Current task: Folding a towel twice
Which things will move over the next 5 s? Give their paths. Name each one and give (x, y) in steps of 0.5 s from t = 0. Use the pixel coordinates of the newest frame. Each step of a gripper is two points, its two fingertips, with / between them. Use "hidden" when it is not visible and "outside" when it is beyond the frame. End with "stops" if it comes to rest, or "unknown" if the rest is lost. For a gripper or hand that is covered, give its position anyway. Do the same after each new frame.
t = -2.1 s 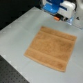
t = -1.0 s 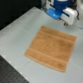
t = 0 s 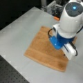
gripper: (58, 46)/(65, 56) (58, 49)/(64, 59) (60, 55)/(66, 66) (60, 62)/(66, 73) (60, 64)/(65, 75) (62, 65)/(67, 77) (61, 65)/(65, 77) (61, 66)/(66, 78) (61, 67)/(66, 78) (62, 70)/(64, 74) (62, 70)/(63, 70)

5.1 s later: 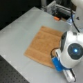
brown towel: (51, 48) (52, 47) (52, 45) (53, 43) (53, 41) (54, 40) (55, 39) (56, 38) stops
gripper: (62, 68)/(63, 69) (62, 63)/(63, 64) (64, 59)/(65, 60) (67, 49)/(68, 50) (67, 40)/(67, 41) (68, 36)/(68, 37) (72, 34)/(72, 35) (74, 34)/(75, 34) (74, 38)/(74, 38) (73, 38)/(74, 40) (71, 34)/(76, 40)

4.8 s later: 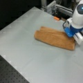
gripper: (72, 36)/(75, 41) (72, 30)/(77, 38) (73, 27)/(78, 35) (74, 31)/(79, 39) (73, 34)/(79, 42) (71, 36)/(77, 45) (71, 41)/(77, 49) (70, 43)/(76, 51) (70, 43)/(76, 52) (70, 44)/(76, 52) (70, 44)/(76, 53)

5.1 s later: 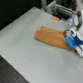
brown towel: (56, 38) (56, 38) (56, 39) (56, 39) (56, 38) (55, 37) (54, 36) (53, 35) (51, 35) (50, 34) (47, 34)
gripper: (70, 44)/(76, 53) (70, 44)/(76, 53) (70, 48)/(74, 53) (72, 51)/(72, 51) (73, 47)/(73, 47) (72, 44)/(72, 44) (70, 41)/(71, 41) (69, 39)/(69, 39) (63, 37)/(64, 37) (53, 33)/(54, 34) (48, 34)/(49, 35)

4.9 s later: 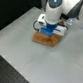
brown towel: (48, 34) (46, 33) (46, 33) (46, 33) (45, 33) (45, 34) (44, 34) (44, 34) (45, 34) stops
gripper: (50, 34)/(50, 34) (47, 34)/(47, 34) (44, 33)/(45, 33) (40, 33)/(41, 34) (39, 35)/(39, 35) (38, 37)/(38, 37) (38, 38)/(38, 38) (37, 38)/(39, 38) (34, 38)/(41, 39) (32, 37)/(41, 39) (31, 34)/(40, 36)

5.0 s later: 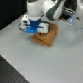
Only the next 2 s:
gripper: (31, 34)/(40, 36) (32, 31)/(42, 33) (35, 29)/(45, 31) (41, 28)/(50, 32) (48, 29)/(56, 34)

